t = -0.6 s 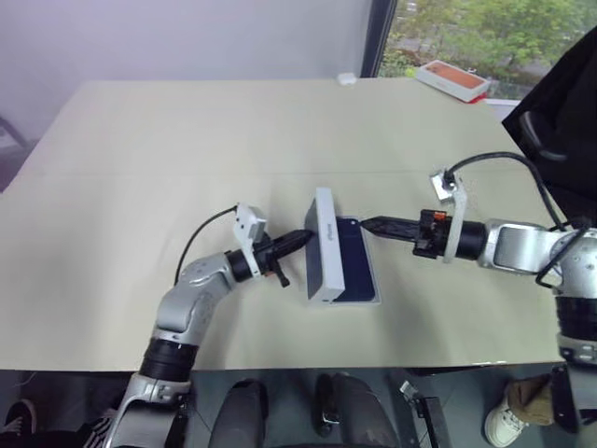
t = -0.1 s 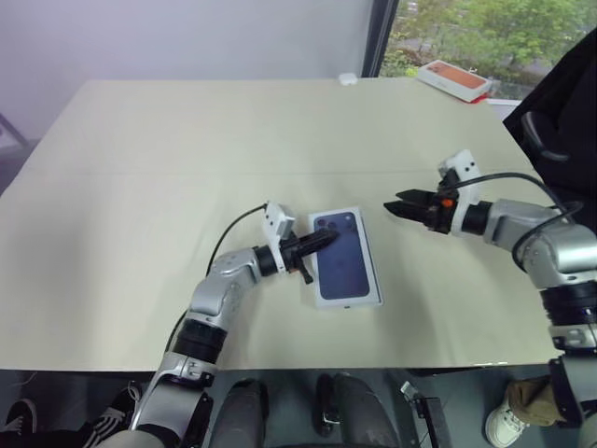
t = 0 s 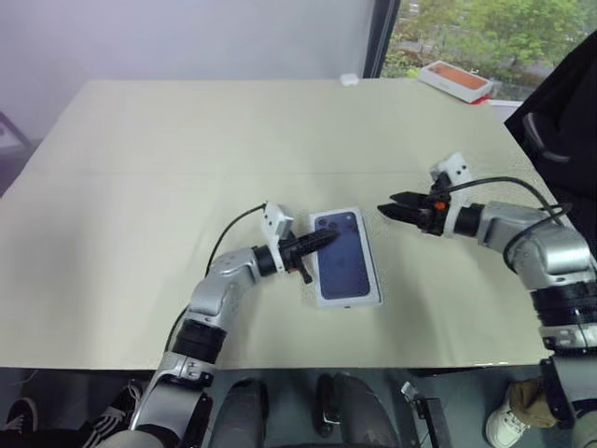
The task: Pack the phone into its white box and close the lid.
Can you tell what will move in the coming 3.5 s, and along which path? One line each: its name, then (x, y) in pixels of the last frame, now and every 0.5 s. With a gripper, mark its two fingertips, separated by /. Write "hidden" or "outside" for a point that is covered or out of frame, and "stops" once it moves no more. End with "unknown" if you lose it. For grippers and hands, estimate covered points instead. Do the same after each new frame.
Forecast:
white phone box lid: (344, 257) (348, 257) (351, 256) (355, 254) (358, 253) (353, 255) stops
left gripper: (339, 232)/(338, 235) (328, 248)/(327, 251) (319, 260)/(319, 262) (322, 254)/(322, 256) (326, 250)/(326, 253) (317, 252)/(316, 255) (324, 258)/(323, 261) (332, 264)/(331, 267)
right gripper: (377, 207)/(390, 197) (374, 222)/(380, 217) (373, 237)/(374, 236) (380, 250)/(381, 249) (382, 252)/(383, 251) (380, 260)/(381, 259) (371, 265)/(372, 264) (363, 271)/(364, 269)

